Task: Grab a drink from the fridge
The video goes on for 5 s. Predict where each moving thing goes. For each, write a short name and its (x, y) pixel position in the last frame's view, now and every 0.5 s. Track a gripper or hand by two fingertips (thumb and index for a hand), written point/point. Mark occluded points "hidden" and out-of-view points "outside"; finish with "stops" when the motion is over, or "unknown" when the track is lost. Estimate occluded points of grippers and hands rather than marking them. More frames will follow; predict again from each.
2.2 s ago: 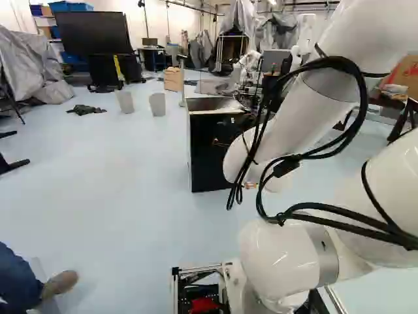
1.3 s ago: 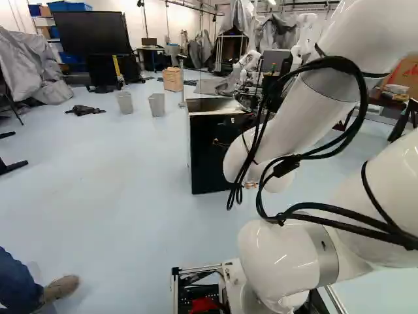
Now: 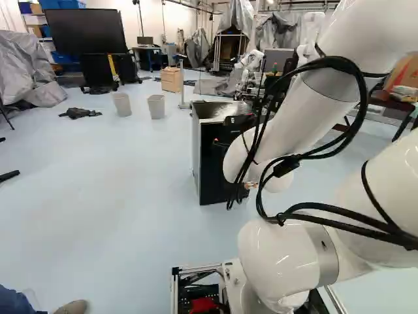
black mini fridge door: (231, 162) (237, 165) (240, 166) (243, 168) stops
robot's right gripper: (216, 141)/(245, 140) (216, 141)/(245, 140) (216, 141)/(245, 140) (216, 141)/(245, 140) (216, 141)/(245, 140) (215, 141)/(243, 140) (211, 138)/(239, 138) (209, 133)/(237, 135) (209, 133)/(236, 138) (209, 134)/(235, 140) (209, 135)/(235, 141)

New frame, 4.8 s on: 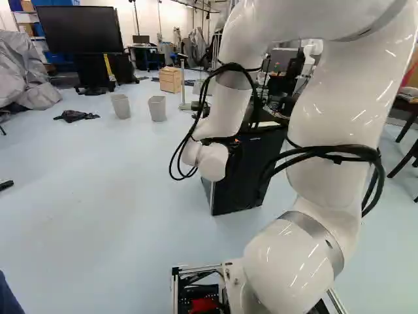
robot's right gripper: (209, 134)/(235, 141) (209, 135)/(234, 143) (210, 137)/(234, 145) (210, 137)/(233, 147) (210, 137)/(230, 151) (212, 139)/(229, 154) (214, 137)/(230, 153) (216, 137)/(232, 153) (216, 138)/(233, 151) stops

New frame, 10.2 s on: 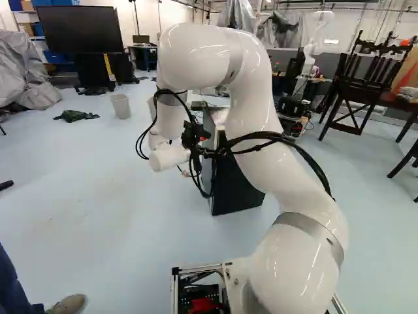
black mini fridge door: (245, 169) (245, 169) (245, 169) (245, 169) (245, 169) (245, 169) (246, 171) (247, 173) (251, 178) (253, 180) (255, 181)
robot's right gripper: (208, 138)/(227, 149) (209, 135)/(227, 146) (212, 134)/(230, 145) (216, 134)/(234, 145) (217, 134)/(235, 145) (218, 133)/(235, 145) (221, 134)/(238, 145) (222, 138)/(242, 149) (223, 142)/(244, 152) (226, 143)/(248, 152) (232, 144)/(255, 153)

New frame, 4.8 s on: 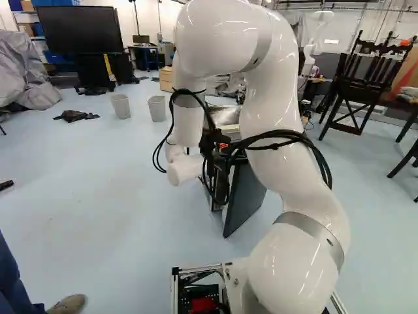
black mini fridge door: (253, 180) (258, 183) (262, 185) (271, 190) (283, 193) (293, 193) (296, 192) (298, 192) (298, 192) (300, 192) (303, 191)
human hand: outside outside outside outside outside outside outside outside outside (2, 249)/(12, 281) (1, 270)/(4, 294)
robot's right gripper: (229, 144)/(252, 153) (238, 145)/(261, 154) (252, 153)/(277, 163) (262, 157)/(289, 169) (274, 158)/(298, 172) (288, 159)/(308, 177) (300, 159)/(316, 178) (310, 158)/(323, 178) (315, 158)/(325, 179) (319, 157)/(327, 177) (324, 155)/(330, 176)

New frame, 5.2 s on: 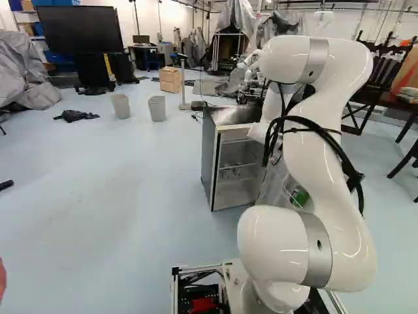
human hand: (0, 278)/(1, 300) outside outside outside outside outside outside (5, 311)/(25, 313) (12, 312)/(41, 313) outside outside
robot's right gripper: (326, 155)/(331, 175) (333, 153)/(335, 174) (340, 152)/(340, 173) (337, 150)/(343, 171) (327, 143)/(344, 162) (316, 138)/(340, 154) (304, 135)/(333, 147) (293, 133)/(324, 141) (281, 136)/(312, 141) (268, 145)/(299, 148) (258, 151)/(287, 151)

